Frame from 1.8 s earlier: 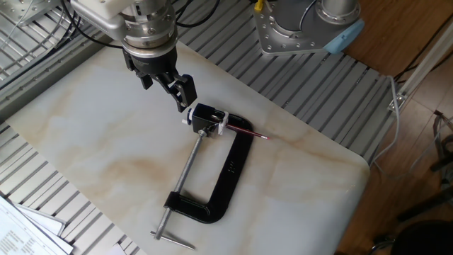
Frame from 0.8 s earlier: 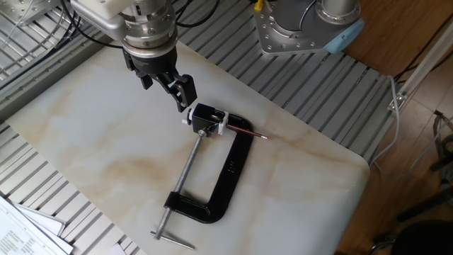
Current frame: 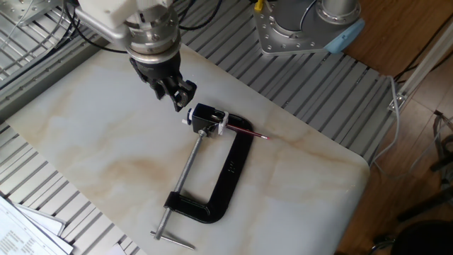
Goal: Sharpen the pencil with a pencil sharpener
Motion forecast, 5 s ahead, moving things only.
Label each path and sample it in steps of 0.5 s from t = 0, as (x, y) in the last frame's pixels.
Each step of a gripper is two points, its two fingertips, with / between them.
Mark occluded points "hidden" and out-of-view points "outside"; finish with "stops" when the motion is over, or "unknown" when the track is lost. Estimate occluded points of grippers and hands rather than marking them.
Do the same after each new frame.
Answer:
gripper: (171, 101)/(170, 101) (177, 103)/(176, 102) (181, 103)/(181, 102) (185, 103)/(184, 102) (189, 106)/(176, 101) (181, 100)/(163, 98) (179, 100)/(161, 103) (176, 88)/(157, 96) (180, 93)/(162, 105) (179, 91)/(162, 104) (177, 86)/(161, 100)

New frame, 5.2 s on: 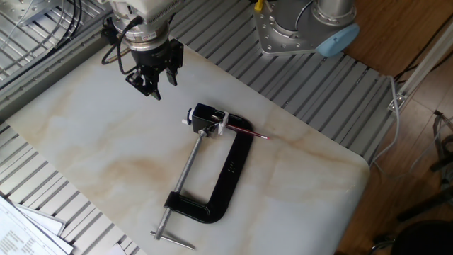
gripper: (175, 83)/(159, 97) (163, 82)/(157, 87) (167, 88)/(156, 96) (175, 93)/(160, 105) (183, 94)/(170, 107) (182, 107)/(171, 119) (179, 113)/(171, 124) (179, 112)/(170, 125) (178, 114)/(168, 126) (180, 108)/(172, 121) (187, 109)/(178, 122)

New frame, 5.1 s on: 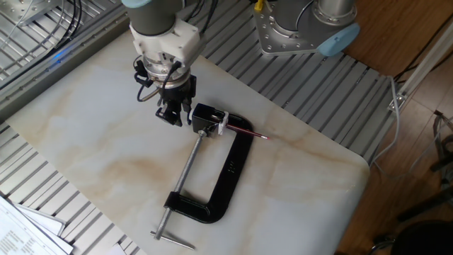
gripper: (189, 112)/(180, 124) (192, 116)/(182, 129) (183, 112)/(176, 124) (181, 111)/(173, 122) (184, 115)/(176, 126) (186, 120)/(179, 130) (183, 125)/(183, 126) (180, 119)/(180, 119) (184, 109)/(184, 109) (186, 100)/(186, 101) (189, 101)/(189, 101)

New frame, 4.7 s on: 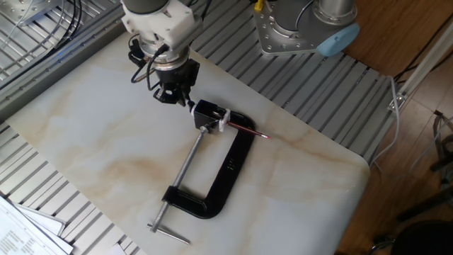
gripper: (188, 101)/(188, 101) (188, 99)/(187, 99) (190, 98)/(190, 98) (197, 99)/(197, 99) (198, 96)/(198, 96) (195, 94)/(195, 95) (196, 95)/(196, 95) (192, 93)/(191, 93) (194, 95)/(194, 95) (199, 99)/(198, 100) (200, 105)/(199, 105)

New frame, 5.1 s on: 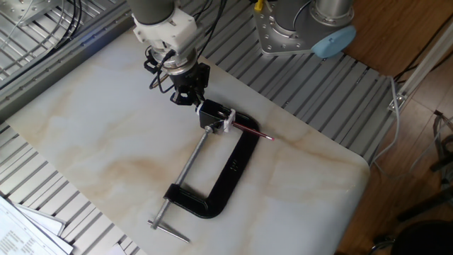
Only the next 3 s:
black pencil sharpener: (215, 115) (213, 115) (211, 120) (208, 122) stops
red pencil: (251, 130) (249, 129) (246, 133) (244, 135) stops
black C-clamp: (208, 173) (207, 173) (205, 178) (203, 181) stops
gripper: (199, 105)/(199, 105) (196, 107)/(196, 107) (195, 110)/(195, 111) (192, 112)/(192, 112) (194, 103)/(179, 121) (183, 101)/(176, 110) (172, 94)/(172, 95)

